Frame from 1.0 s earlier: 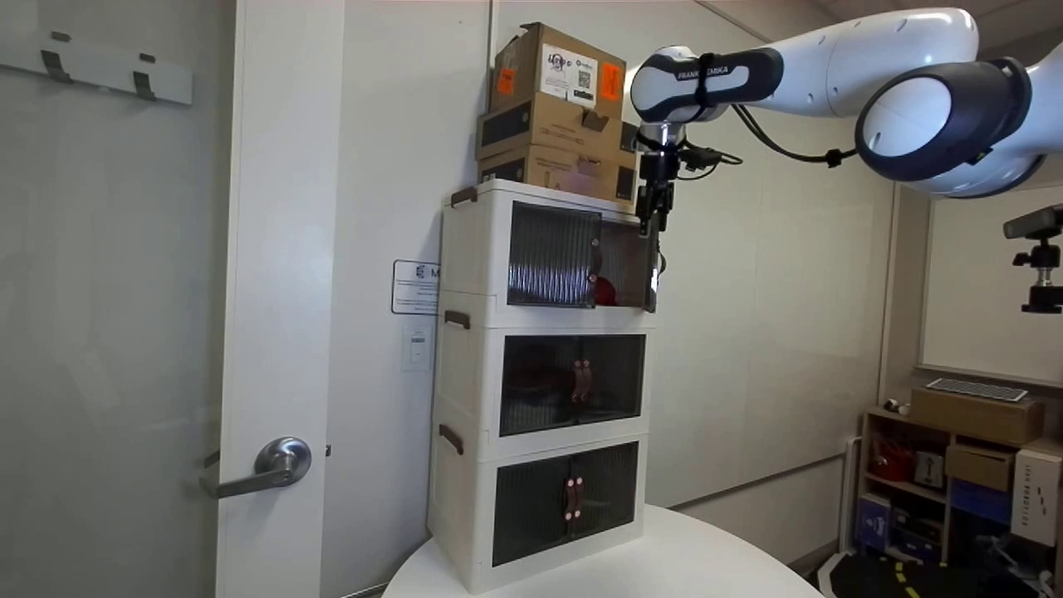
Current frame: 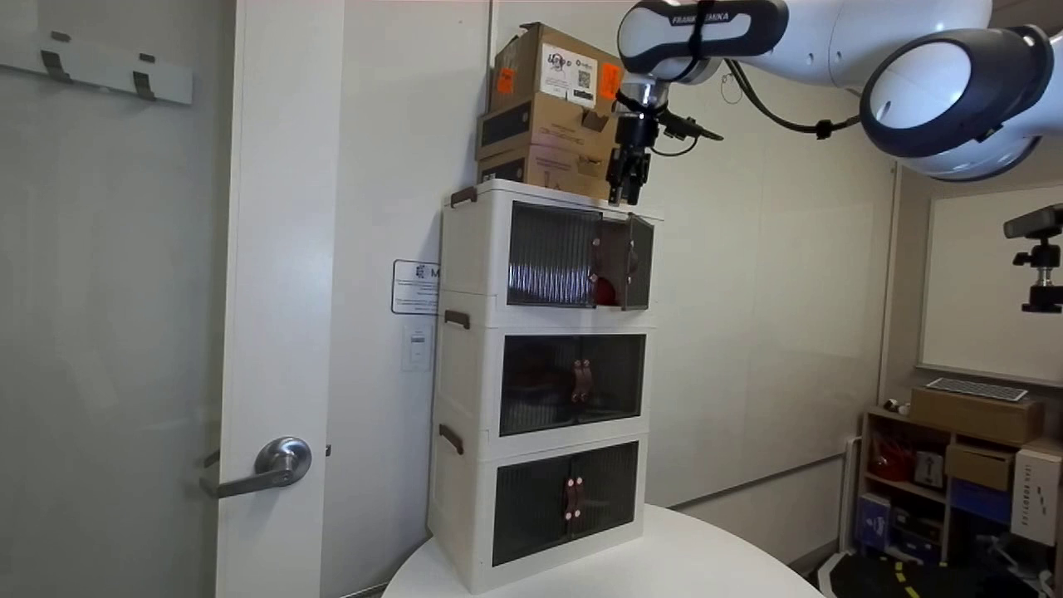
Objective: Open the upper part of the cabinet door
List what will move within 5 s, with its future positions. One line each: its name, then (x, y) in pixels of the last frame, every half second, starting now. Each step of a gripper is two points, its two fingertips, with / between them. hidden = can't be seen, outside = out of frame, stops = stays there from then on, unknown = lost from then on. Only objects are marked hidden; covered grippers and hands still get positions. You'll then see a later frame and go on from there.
gripper: (634, 207)/(617, 209) (619, 162)/(596, 170) (621, 179)/(602, 192) (617, 200)/(604, 215) (606, 224)/(598, 235) (584, 235)/(580, 244) (573, 233)/(568, 240) (546, 213)/(534, 218) (540, 203)/(523, 206) (546, 156)/(523, 155) (588, 107)/(555, 100)

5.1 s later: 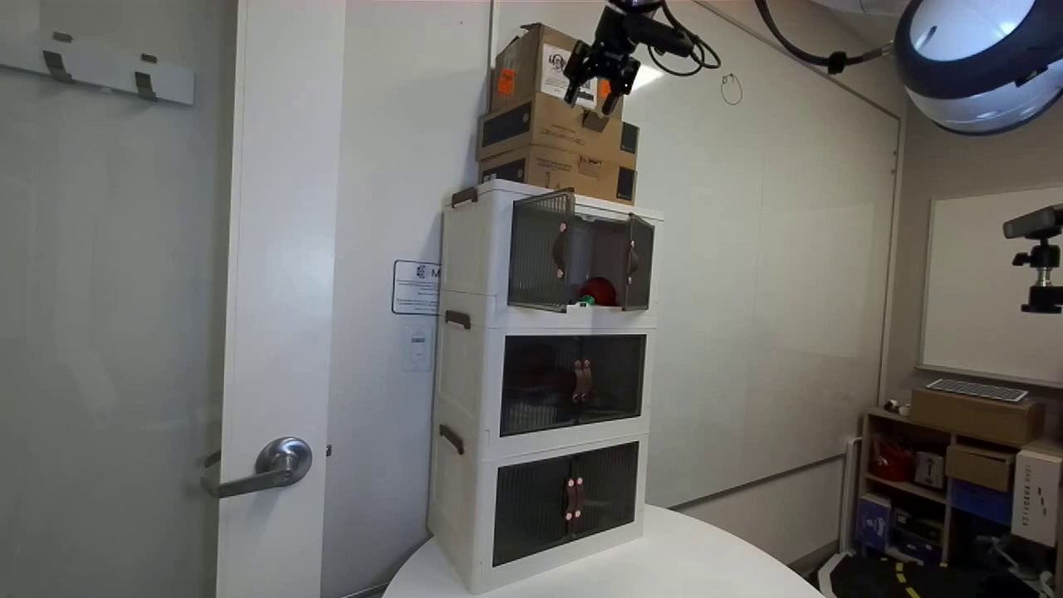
translucent ribbed cabinet door: (638, 262) (638, 262) (638, 262) (642, 263) (666, 266) (692, 269) stops
gripper: (605, 113)/(571, 107) (656, 155)/(618, 152) (678, 205)/(638, 204) (678, 230)/(638, 230) (713, 241)/(673, 242) (730, 246)/(690, 243) (724, 191)/(684, 188) (747, 114)/(703, 116) (651, 167)/(611, 166) (639, 204)/(604, 208) (622, 208)/(587, 212)

